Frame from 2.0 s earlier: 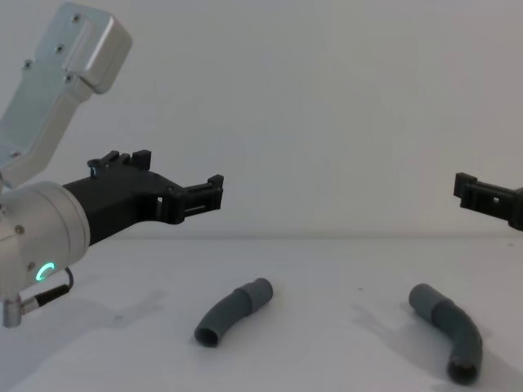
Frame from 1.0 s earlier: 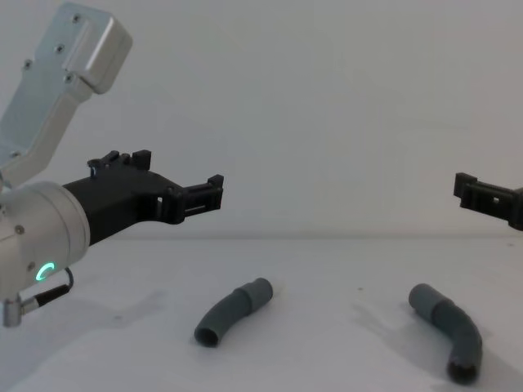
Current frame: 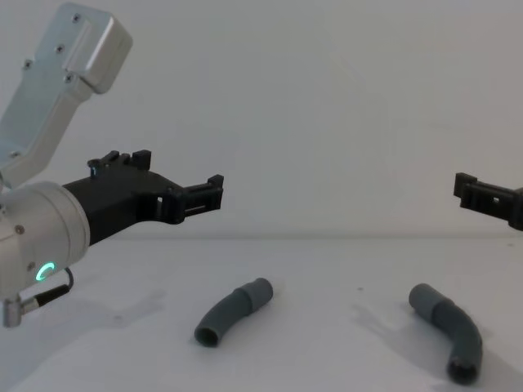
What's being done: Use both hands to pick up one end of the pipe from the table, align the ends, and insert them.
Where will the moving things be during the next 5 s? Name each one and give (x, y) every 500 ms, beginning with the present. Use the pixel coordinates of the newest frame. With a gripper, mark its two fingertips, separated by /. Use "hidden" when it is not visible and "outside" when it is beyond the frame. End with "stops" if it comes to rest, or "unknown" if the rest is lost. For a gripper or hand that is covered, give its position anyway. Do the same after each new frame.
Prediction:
left gripper: (217, 191)/(143, 163) (217, 191)/(143, 163) (219, 194)/(145, 166) (222, 205)/(151, 176) (230, 239)/(165, 208) (238, 271)/(181, 238) (245, 283)/(188, 251) (249, 295)/(194, 264) (253, 307)/(199, 276) (256, 316)/(204, 285) (261, 320)/(211, 289)

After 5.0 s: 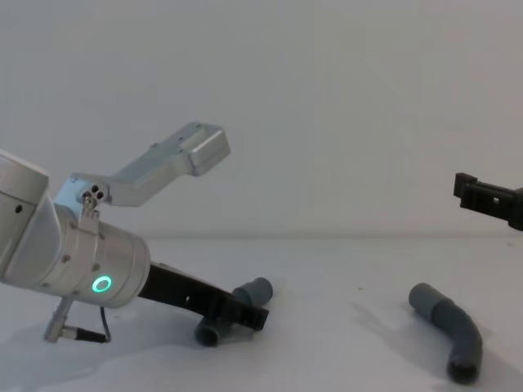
left gripper: (261, 320)/(211, 289) (259, 317)/(218, 292) (257, 313)/(224, 294) (253, 311)/(230, 298) stops
right gripper: (461, 189)/(521, 180) (461, 189)/(521, 180) (461, 189)/(521, 180) (461, 189)/(521, 180) (459, 189)/(521, 180) (437, 211)/(512, 201) (434, 249)/(508, 240) (431, 279)/(506, 268) (427, 308)/(502, 294) (422, 321)/(494, 307) (421, 327)/(491, 313)

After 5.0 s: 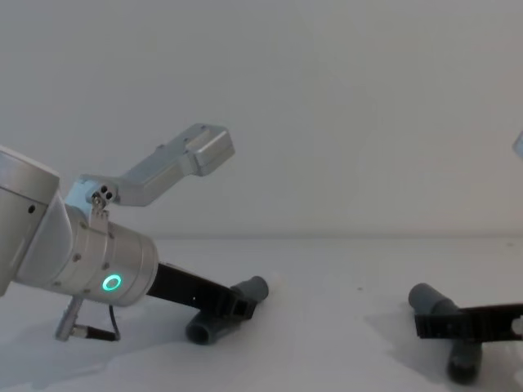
gray hose with white connector: (230, 306) (230, 306) (230, 306) (232, 305) (234, 303) (240, 294) (256, 260) (258, 246) (242, 258) (241, 266) (240, 278)
gray hose with wide socket: (454, 326) (454, 326) (454, 326) (453, 327) (452, 328) (450, 318) (447, 266) (465, 236) (478, 251) (479, 275) (478, 297)
left gripper: (250, 310)/(233, 300) (250, 310)/(233, 300) (250, 310)/(233, 300) (252, 309)/(235, 298) (255, 307)/(239, 296) (260, 299)/(245, 287) (275, 266)/(260, 253) (277, 253)/(261, 237) (258, 268)/(243, 249) (255, 278)/(241, 256) (252, 291)/(240, 266)
right gripper: (421, 327)/(491, 313) (418, 331)/(487, 318) (426, 332)/(478, 320) (433, 331)/(472, 321) (440, 330)/(466, 321) (443, 318)/(459, 311) (439, 268)/(457, 261) (460, 240)/(479, 230) (482, 258)/(499, 245) (490, 287)/(504, 268) (496, 311)/(507, 288)

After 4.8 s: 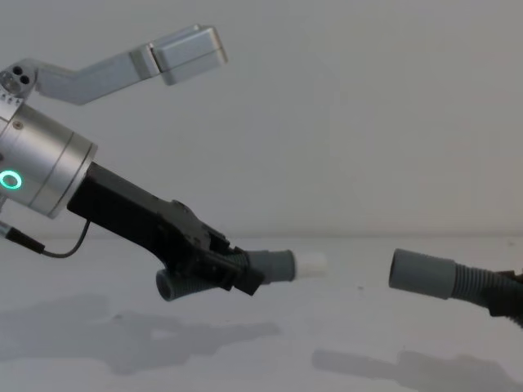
gray hose with white connector: (240, 271) (240, 287) (240, 304) (250, 309) (264, 311) (268, 314) (263, 320) (263, 323) (264, 326) (264, 328) (269, 327)
gray hose with wide socket: (479, 290) (478, 307) (477, 323) (472, 338) (465, 349) (455, 350) (451, 347) (451, 348) (452, 349) (452, 350) (451, 341)
left gripper: (253, 284)/(239, 261) (250, 301)/(240, 275) (248, 318)/(240, 289) (258, 323)/(250, 295) (270, 326)/(263, 298) (275, 328)/(267, 301) (269, 334)/(262, 306) (269, 336)/(263, 309) (270, 339)/(263, 311) (270, 341)/(263, 314) (277, 340)/(270, 313)
right gripper: (495, 304)/(507, 282) (497, 321)/(507, 298) (498, 339)/(507, 314) (492, 353)/(499, 328) (483, 363)/(489, 339) (472, 364)/(477, 340) (464, 361)/(470, 338) (465, 362)/(470, 339) (465, 363)/(470, 340) (466, 364)/(471, 341) (464, 354)/(469, 332)

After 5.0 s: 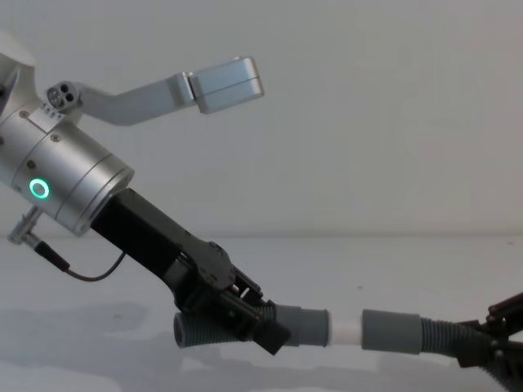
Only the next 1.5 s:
right gripper: (464, 354)/(469, 332) (466, 347)/(471, 326) stops

